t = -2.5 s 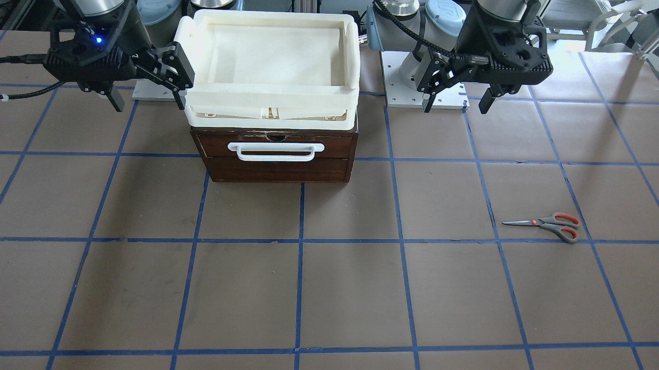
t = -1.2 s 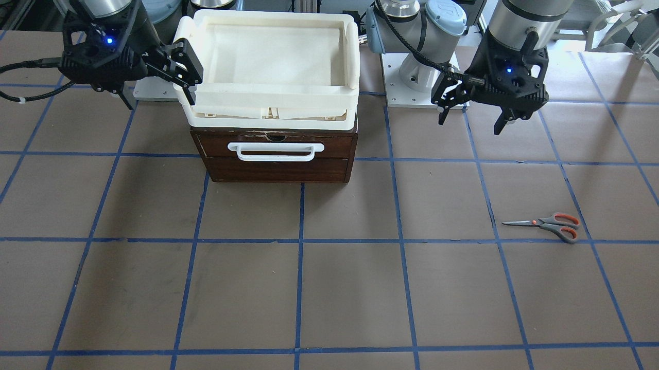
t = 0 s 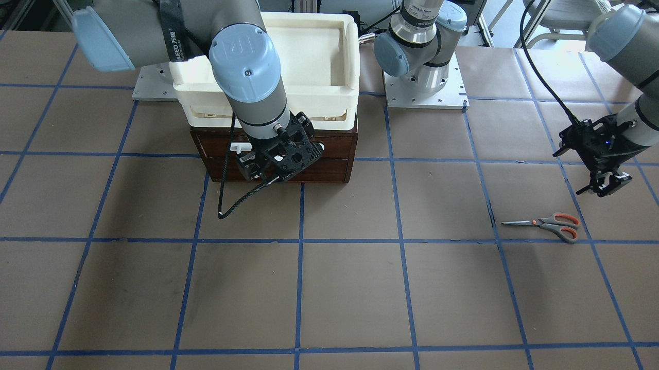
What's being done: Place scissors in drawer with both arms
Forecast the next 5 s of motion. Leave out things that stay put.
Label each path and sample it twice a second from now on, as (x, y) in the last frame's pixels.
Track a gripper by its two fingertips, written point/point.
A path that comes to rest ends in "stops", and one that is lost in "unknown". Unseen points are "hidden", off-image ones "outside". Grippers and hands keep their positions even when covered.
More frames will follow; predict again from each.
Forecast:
scissors with orange and grey handles: (549, 225) (549, 225) (549, 225) (549, 225) (549, 225) (549, 225) (550, 224) (550, 224) (551, 223) (562, 221) (582, 218)
wooden drawer with white handle: (276, 146) (276, 146) (276, 146) (276, 146) (276, 146) (276, 146) (276, 146) (276, 149) (276, 157) (276, 163) (277, 169)
robot's left gripper: (576, 191)/(554, 157) (579, 218)/(566, 184) (565, 234)/(557, 202) (559, 240)/(552, 209) (551, 237)/(544, 206) (548, 236)/(541, 206) (546, 233)/(542, 213) (545, 230)/(543, 217) (544, 230)/(543, 218) (549, 231)/(547, 219) (567, 229)/(565, 218)
robot's right gripper: (299, 148)/(264, 172) (292, 152)/(270, 186) (283, 151)/(277, 189) (277, 149)/(278, 187) (276, 151)/(278, 188) (275, 156)/(276, 185) (273, 164)/(273, 181) (273, 169)/(274, 187) (276, 188)/(277, 206) (278, 202)/(278, 221) (276, 211)/(276, 230)

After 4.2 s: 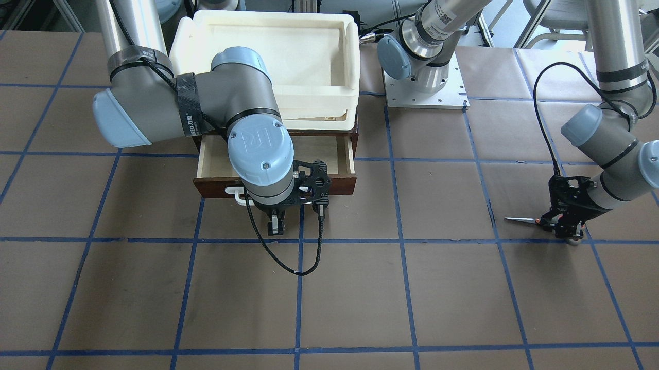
scissors with orange and grey handles: (552, 223) (572, 220) (592, 216) (605, 213) (595, 208) (583, 206) (570, 204) (548, 202) (476, 198) (405, 194) (341, 190)
wooden drawer with white handle: (276, 160) (276, 166) (277, 172) (277, 177) (278, 181) stops
robot's left gripper: (545, 230)/(543, 219) (558, 231)/(556, 220) (581, 226)/(579, 214) (603, 219)/(600, 207) (591, 215)/(587, 201) (581, 210)/(578, 197) (578, 211)/(575, 197) (544, 207)/(541, 193) (460, 201)/(458, 187) (377, 196)/(376, 183) (328, 193)/(328, 180)
robot's right gripper: (277, 196)/(277, 215) (277, 206)/(277, 225) (277, 216)/(277, 235) (279, 227)/(279, 246) (281, 234)/(281, 253) (280, 238)/(280, 257) (267, 234)/(264, 262) (208, 173)/(182, 220) (167, 98)/(115, 132) (171, 78)/(110, 99) (171, 62)/(106, 71)

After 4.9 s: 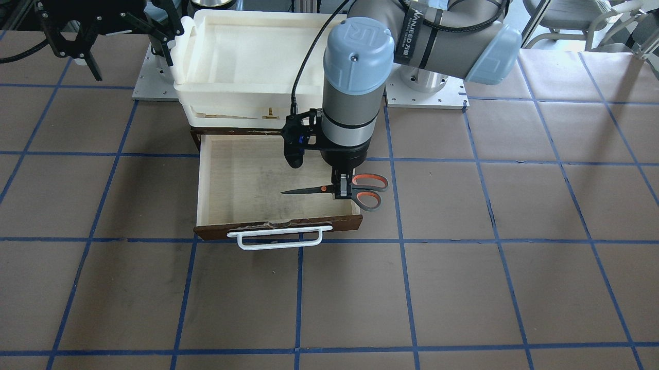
scissors with orange and grey handles: (343, 190) (326, 186) (308, 182) (295, 179) (293, 181) stops
robot's left gripper: (335, 195)/(334, 182) (302, 179)/(302, 167) (299, 179)/(298, 167) (290, 184)/(290, 171) (289, 185)/(287, 173) (288, 188)/(287, 176) (289, 187)/(287, 175) (284, 196)/(280, 167) (322, 196)/(309, 161) (409, 181)/(368, 152) (436, 141)/(383, 131)
robot's right gripper: (170, 64)/(105, 75) (170, 55)/(106, 51) (168, 51)/(105, 44) (169, 52)/(106, 45) stops

